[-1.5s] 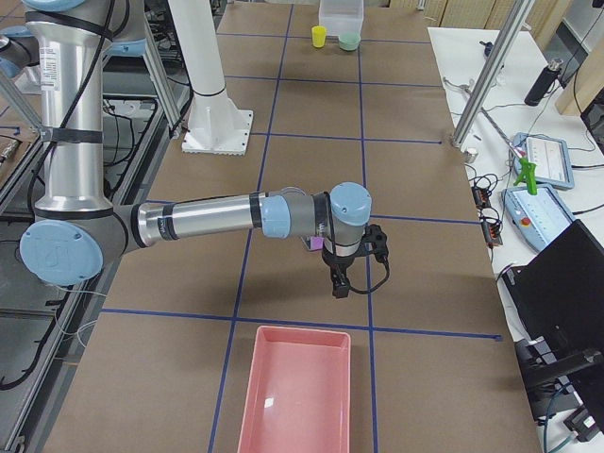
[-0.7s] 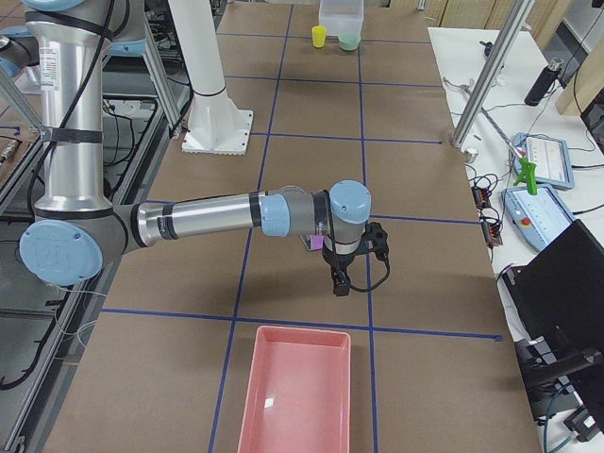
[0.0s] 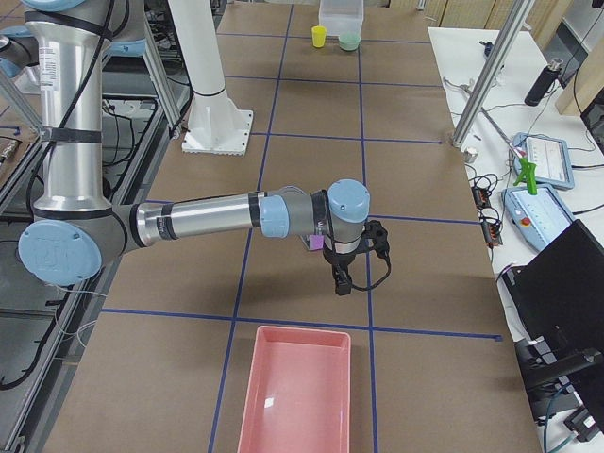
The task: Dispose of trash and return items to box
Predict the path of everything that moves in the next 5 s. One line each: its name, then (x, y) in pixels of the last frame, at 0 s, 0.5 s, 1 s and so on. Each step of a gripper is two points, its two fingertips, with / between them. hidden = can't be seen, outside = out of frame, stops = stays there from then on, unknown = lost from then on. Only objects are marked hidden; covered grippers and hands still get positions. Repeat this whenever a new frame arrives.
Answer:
purple cloth: (323, 232) (323, 232) (323, 232) (323, 232) (323, 232) (323, 231) (323, 230) (320, 255) (317, 293) (304, 349) (296, 393)
robot's right gripper: (331, 260)/(340, 291) (340, 248)/(346, 277) (340, 220)/(342, 245) (336, 220)/(337, 242) (338, 225)/(339, 245) (336, 231)/(336, 243) (334, 235)/(334, 237) (348, 223)/(348, 225) (343, 272)/(343, 274) (320, 353)/(320, 356) (318, 396)/(318, 399)

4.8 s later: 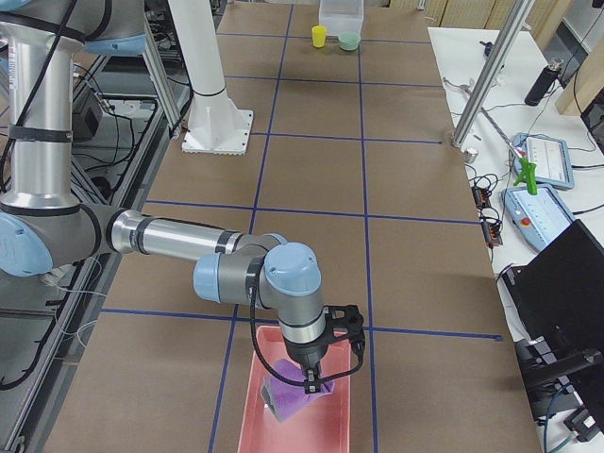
purple cloth: (293, 390) (303, 400) (312, 410) (320, 417) stops
robot's left gripper: outside/(337, 0) outside/(337, 0) outside/(337, 0) outside/(338, 3) (338, 1)/(337, 10) (330, 19)/(330, 27) (325, 28)/(326, 36) (322, 34)/(323, 41) (319, 39)/(321, 46) (320, 44)/(320, 45) (324, 32)/(324, 32)
robot's right gripper: (316, 384)/(316, 387) (319, 404)/(319, 407) (316, 397)/(314, 409) (320, 375)/(316, 417) (343, 333)/(342, 370) (347, 313)/(347, 347) (346, 310)/(346, 343) (343, 291)/(344, 322) (341, 284)/(343, 315) (340, 283)/(342, 313) (340, 280)/(342, 310)

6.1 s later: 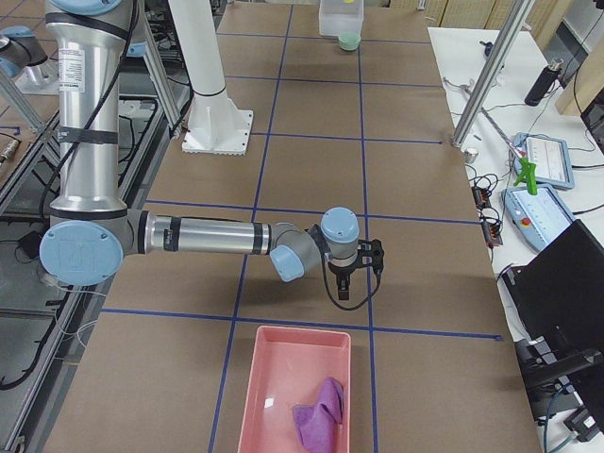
robot's left gripper: outside (342, 8)/(342, 8) (339, 16)/(339, 16) (341, 13)/(342, 17) (350, 11)/(351, 15) (347, 37)/(348, 42) (347, 46)/(349, 51) (347, 51)/(347, 52) (350, 37)/(350, 37) (347, 9)/(347, 10) (343, 2)/(343, 3)
robot's right gripper: (343, 266)/(344, 294) (343, 251)/(344, 278) stops

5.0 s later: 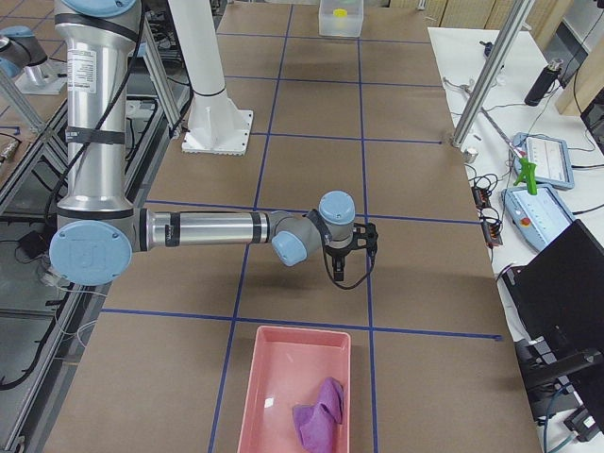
robot's right gripper: (338, 250)/(339, 277) (338, 249)/(339, 276) (338, 250)/(338, 277) (338, 249)/(339, 276) (333, 239)/(333, 267) (329, 239)/(330, 268) (321, 234)/(321, 264) (313, 241)/(315, 271) stops

